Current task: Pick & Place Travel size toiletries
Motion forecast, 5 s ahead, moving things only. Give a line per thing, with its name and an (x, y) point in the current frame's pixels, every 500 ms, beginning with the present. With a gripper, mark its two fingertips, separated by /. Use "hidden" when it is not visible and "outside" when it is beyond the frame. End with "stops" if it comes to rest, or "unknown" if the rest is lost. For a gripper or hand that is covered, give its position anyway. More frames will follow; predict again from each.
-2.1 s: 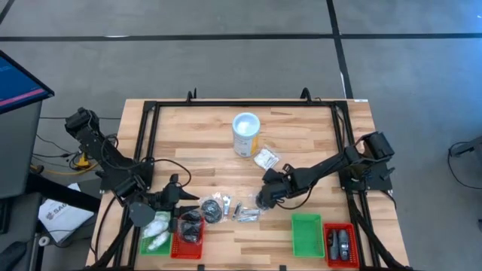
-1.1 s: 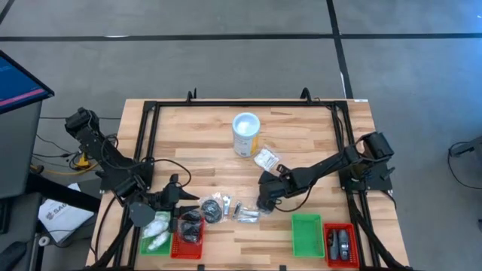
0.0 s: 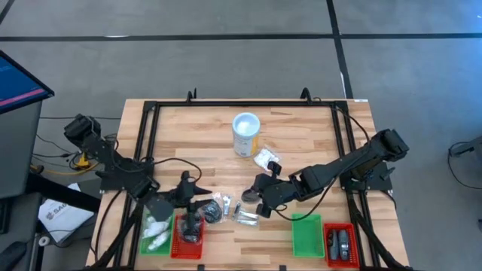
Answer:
bagged dark round item: (251, 196) (246, 198) (247, 198) (246, 197) (245, 196) (246, 196) (240, 198) (224, 204) (207, 217) (195, 227) (189, 235)
robot's left gripper: (212, 192)/(213, 199) (230, 197)/(230, 204) (238, 193)/(239, 202) (241, 190)/(241, 199) (243, 191)/(243, 198) (243, 194)/(243, 195) (241, 196)/(241, 197) (220, 204)/(220, 205) (202, 220)/(202, 221) (193, 228)/(193, 230) (188, 237)/(188, 238)
robot's right gripper: (251, 187)/(251, 187) (247, 189)/(247, 189) (247, 189)/(247, 189) (245, 188)/(245, 188) (244, 188)/(244, 188) (244, 188)/(244, 188) (244, 189)/(245, 184) (244, 185)/(246, 176) stops

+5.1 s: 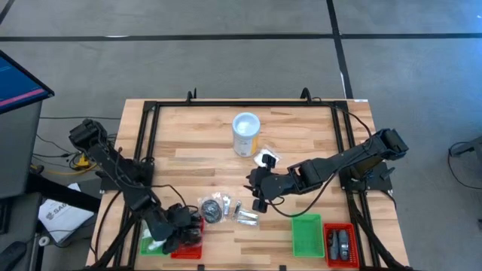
robot's left gripper: (188, 238)/(188, 239) (185, 235)/(185, 237) (185, 234)/(185, 238) (185, 232)/(184, 239) (194, 220)/(192, 229) (207, 197)/(208, 205) (209, 194)/(211, 202) (208, 195)/(210, 202) (207, 197)/(209, 204) (207, 198)/(208, 203) (208, 199)/(208, 199)

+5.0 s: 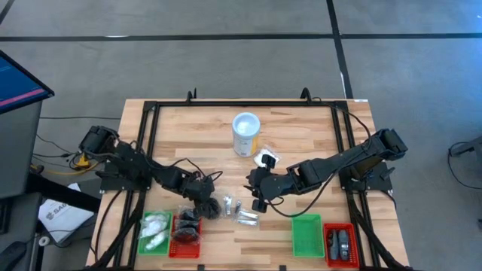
bagged black round item: (210, 208) (213, 205) (210, 207) (207, 208) (203, 212) (204, 212) (198, 219) (191, 227) (188, 231) (185, 234) (185, 238)
robot's left gripper: (208, 199)/(208, 199) (210, 196)/(210, 196) (207, 198)/(207, 198) (204, 198)/(204, 198) (200, 202)/(200, 202) (200, 200)/(200, 200) (196, 206)/(196, 206) (188, 215)/(188, 215) (185, 223)/(185, 223) (182, 225)/(182, 225) (181, 228)/(181, 228)

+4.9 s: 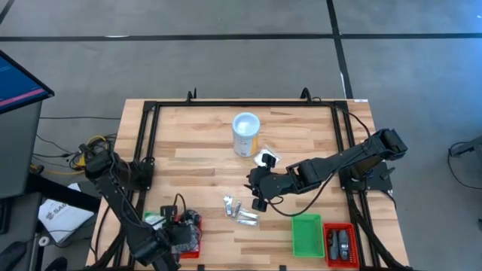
robot's left gripper: (181, 228)/(181, 228) (182, 228)/(182, 228) (182, 225)/(182, 231) (193, 215)/(195, 225) (215, 214)/(216, 223) (226, 207)/(224, 216) (229, 206)/(226, 215) (229, 206)/(225, 214) (229, 205)/(225, 212) (235, 207)/(230, 214) (234, 208)/(230, 214)
robot's right gripper: (244, 184)/(246, 177) (244, 184)/(246, 177) (244, 184)/(246, 177) (245, 187)/(247, 180) (247, 194)/(248, 186) (252, 206)/(253, 198) (256, 213)/(256, 205) (262, 221)/(262, 213) stops

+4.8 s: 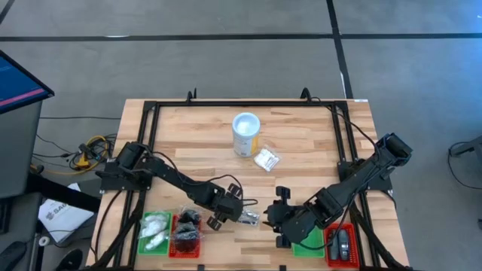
wrapped silver nail clipper: hidden hidden hidden (245, 217) (251, 217) (253, 209) (254, 206) stops
robot's left gripper: (235, 207)/(230, 215) (233, 210)/(231, 212) (236, 212)/(235, 214) (243, 218)/(242, 221) (250, 218)/(249, 221) (256, 208)/(255, 211) (257, 205)/(257, 208) (257, 205)/(257, 208) (258, 203)/(257, 207) stops
robot's right gripper: (263, 222)/(263, 214) (263, 222)/(263, 213) (263, 222)/(263, 213) (263, 222)/(263, 214) (259, 213)/(260, 205) (252, 205)/(254, 197) (248, 205)/(250, 196) (245, 207)/(247, 198) (243, 205)/(245, 196) (244, 203)/(244, 200) (244, 203)/(245, 200)

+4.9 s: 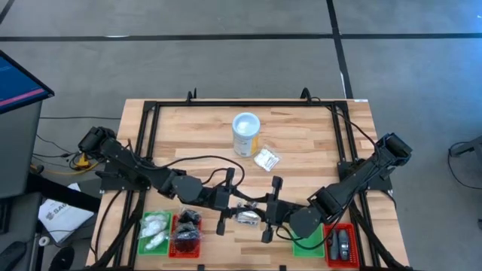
wrapped silver nail clipper: (252, 205) (251, 203) (259, 206) (266, 208) hidden hidden hidden hidden hidden hidden hidden
robot's left gripper: (258, 200)/(257, 207) (256, 197)/(256, 203) (249, 194)/(248, 201) (246, 199)/(245, 205) (240, 202)/(239, 207) stops
robot's right gripper: (244, 203)/(245, 200) (245, 202)/(245, 202) (248, 203)/(248, 203) (267, 210)/(267, 210) (287, 219)/(287, 219) (298, 225)/(298, 225) (301, 228)/(301, 227) (302, 227)/(303, 226) (303, 227)/(304, 225) (302, 230)/(305, 224) (291, 232)/(293, 226)

